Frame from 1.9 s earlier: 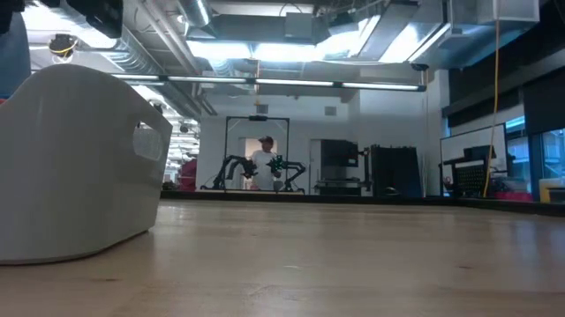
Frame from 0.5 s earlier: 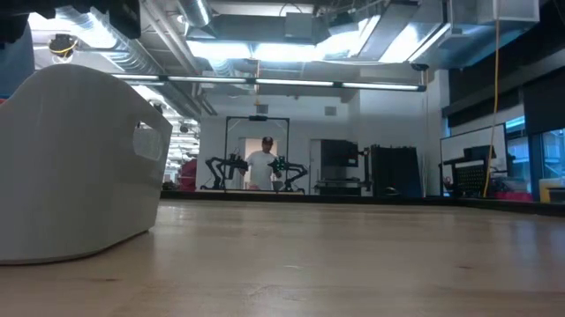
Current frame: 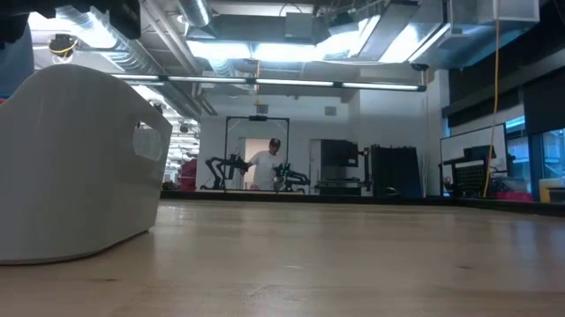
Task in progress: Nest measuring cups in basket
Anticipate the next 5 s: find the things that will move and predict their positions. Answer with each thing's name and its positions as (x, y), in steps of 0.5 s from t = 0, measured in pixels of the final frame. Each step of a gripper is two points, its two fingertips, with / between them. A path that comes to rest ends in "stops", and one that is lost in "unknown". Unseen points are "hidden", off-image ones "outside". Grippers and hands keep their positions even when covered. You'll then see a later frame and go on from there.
red measuring cup: hidden hidden hidden hidden hidden (181, 46) (186, 46) (192, 46) stops
robot's left gripper: outside outside outside (142, 28)/(142, 27) (163, 58)/(163, 58) (172, 59)/(173, 59) (180, 60)/(180, 59) (184, 58)/(184, 57) stops
robot's right gripper: outside outside outside outside/(206, 10) outside/(200, 19) (189, 13)/(210, 29) (186, 15)/(207, 31) (190, 31)/(211, 44) (193, 36)/(211, 47) (200, 40)/(213, 48) (204, 44)/(215, 50)

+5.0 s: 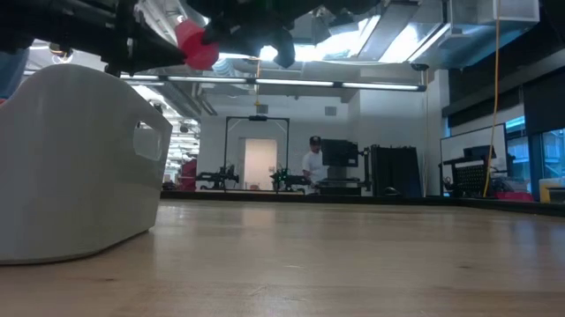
red measuring cup: (196, 45) (201, 51) (205, 58) (204, 68) (202, 80) (202, 80) (201, 80) hidden hidden (5, 70) (3, 80)
robot's left gripper: (186, 55)/(187, 54) (187, 55)/(188, 52) (188, 53)/(189, 51) (182, 53)/(182, 53) (171, 66)/(171, 66) (169, 66)/(169, 66) (169, 67)/(169, 66) (134, 48)/(134, 48) (124, 58)/(124, 57) stops
robot's right gripper: (204, 44)/(215, 50) (208, 56)/(219, 61) (213, 64)/(216, 66) (211, 75)/(213, 75) (206, 86)/(209, 87) (206, 86)/(209, 87) (200, 84)/(203, 86) outside outside outside outside/(1, 97)

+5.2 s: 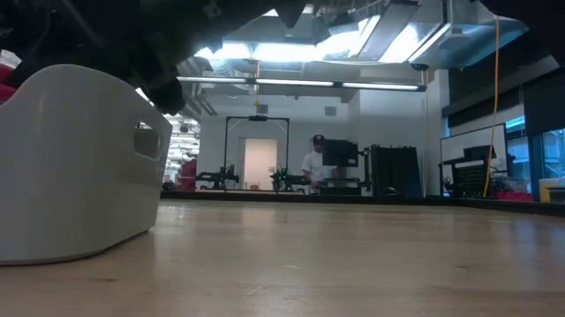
red measuring cup: (2, 87) (2, 93) (3, 99) stops
robot's right gripper: (5, 106)/(14, 110) outside/(18, 111) outside/(32, 93) outside outside outside/(541, 17) outside outside outside outside outside

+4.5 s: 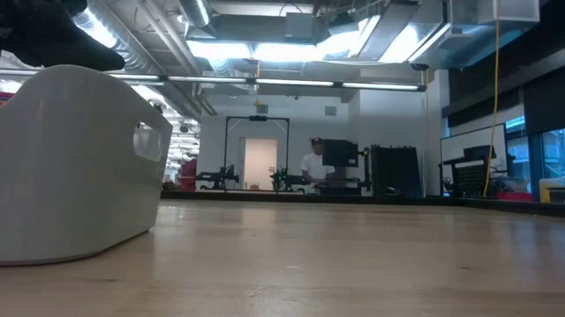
green measuring cup: hidden hidden hidden hidden hidden (403, 14) (193, 4) (92, 13) (35, 27) (27, 53) (18, 73)

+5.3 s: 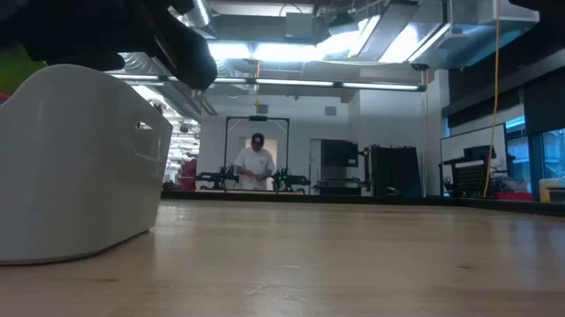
robot's left gripper: (123, 61)/(123, 60) (123, 61)/(123, 60) (123, 61)/(123, 60) (123, 61)/(123, 60) (123, 61)/(123, 60) (124, 61)/(123, 60) (129, 64)/(128, 63) (143, 73)/(142, 72) (153, 82)/(153, 81) (167, 94)/(166, 94) (168, 71)/(168, 71)
robot's right gripper: outside outside outside outside/(8, 66) outside outside outside outside outside outside outside

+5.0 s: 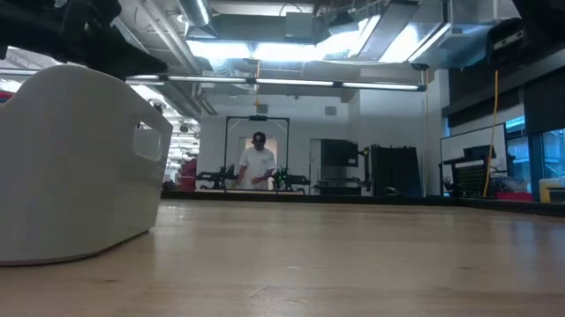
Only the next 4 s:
robot's left gripper: (168, 71)/(168, 71) (159, 72)/(159, 72) (155, 62)/(155, 62) (155, 63)/(155, 63) (155, 72)/(155, 72) (157, 79)/(156, 79) (155, 89)/(155, 89) stops
robot's right gripper: outside (500, 19)/(499, 20) (459, 59)/(459, 59) (458, 71)/(457, 71) (453, 74)/(453, 75) stops

